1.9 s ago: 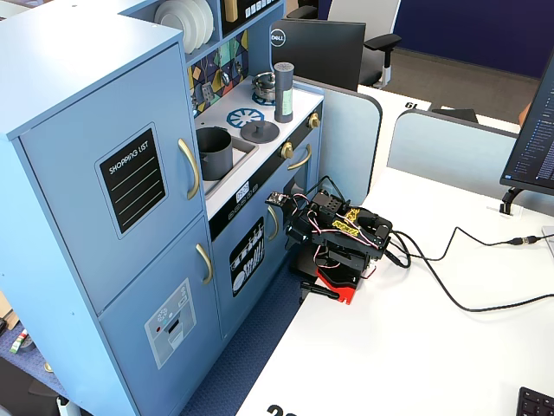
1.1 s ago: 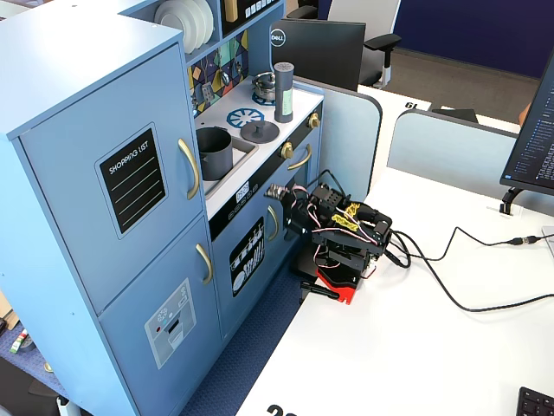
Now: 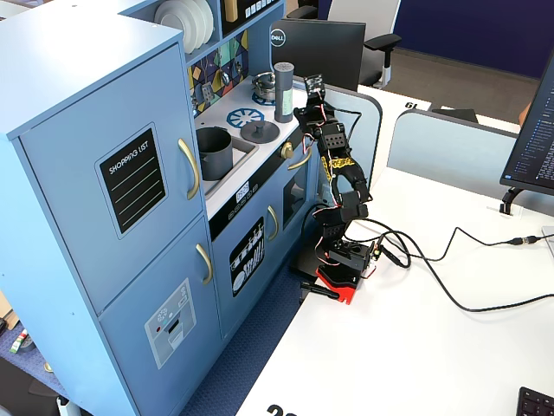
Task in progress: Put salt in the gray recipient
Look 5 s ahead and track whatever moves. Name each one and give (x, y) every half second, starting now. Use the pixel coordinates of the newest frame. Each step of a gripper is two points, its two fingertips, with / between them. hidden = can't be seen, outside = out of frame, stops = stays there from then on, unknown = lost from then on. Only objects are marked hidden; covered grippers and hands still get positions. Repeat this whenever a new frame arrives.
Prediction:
gray cylindrical salt shaker: (284, 93) (284, 93) (284, 93) (281, 92) (278, 91) (262, 90) (236, 89) (216, 113) (211, 116) (206, 111) (207, 115)
black robot gripper: (294, 113)/(299, 111) (270, 105)/(290, 99) (263, 102)/(289, 92) (262, 95)/(285, 87) (260, 88)/(280, 82) (248, 82)/(266, 80) (229, 77)/(244, 79) (205, 119)/(200, 96) (201, 123)/(199, 101) (196, 118)/(196, 88) (196, 123)/(195, 97)

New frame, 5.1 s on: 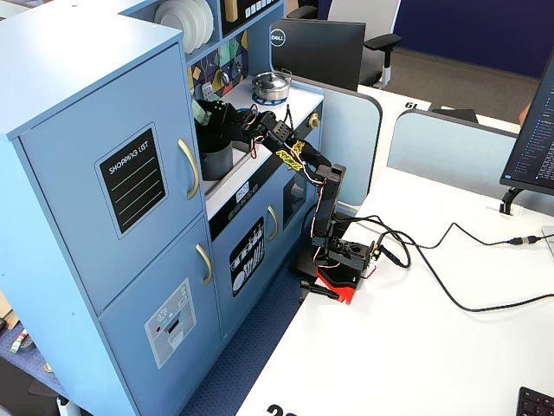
gray cylindrical salt shaker: (207, 117) (203, 110) (204, 115) (219, 96) (268, 81) (287, 80) (287, 87) (287, 91) stops
black robot gripper: (196, 124)/(196, 101) (193, 117)/(193, 87) (196, 122)/(193, 96) (214, 102)/(209, 80) (256, 81)/(269, 71) (273, 77)/(293, 72) (273, 84)/(293, 79) (273, 88)/(293, 83) (268, 94)/(294, 86) (275, 120)/(296, 114) (276, 206)/(281, 204)

